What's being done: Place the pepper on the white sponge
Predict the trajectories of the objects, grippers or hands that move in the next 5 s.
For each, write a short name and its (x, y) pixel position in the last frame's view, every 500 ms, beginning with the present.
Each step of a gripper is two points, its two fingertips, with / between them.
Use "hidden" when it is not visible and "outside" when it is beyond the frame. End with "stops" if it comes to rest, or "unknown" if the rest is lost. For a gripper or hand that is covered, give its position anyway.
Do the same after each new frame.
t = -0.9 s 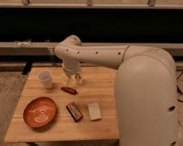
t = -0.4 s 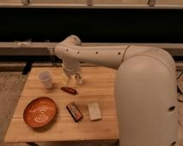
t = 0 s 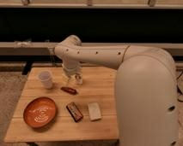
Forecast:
dark red chili pepper: (69, 91) (69, 91) (69, 91) (69, 91) (69, 91) (69, 91) (69, 91) (69, 91) (69, 90) (71, 87) (81, 91)
robot's right gripper: (65, 87)/(79, 74) (65, 87)/(79, 74) (65, 87)/(79, 74) (65, 87)/(79, 74) (61, 89)/(72, 75) (59, 97)/(67, 83) (61, 99)/(69, 85) (64, 96)/(70, 87) (67, 92)/(69, 89) (69, 89)/(72, 86) (79, 93)/(82, 89)

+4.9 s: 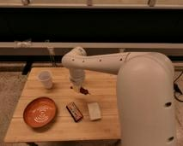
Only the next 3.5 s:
dark red chili pepper: (80, 90) (87, 94) (89, 100) (91, 104) (93, 107) (95, 108) (95, 109) (95, 110)
robot's right gripper: (77, 92)/(80, 88) (85, 96)/(87, 93) (87, 103)/(89, 99) (88, 106)/(90, 102) (91, 109)/(93, 105) (91, 112)/(95, 103) (90, 115)/(97, 101) (90, 115)/(97, 100)

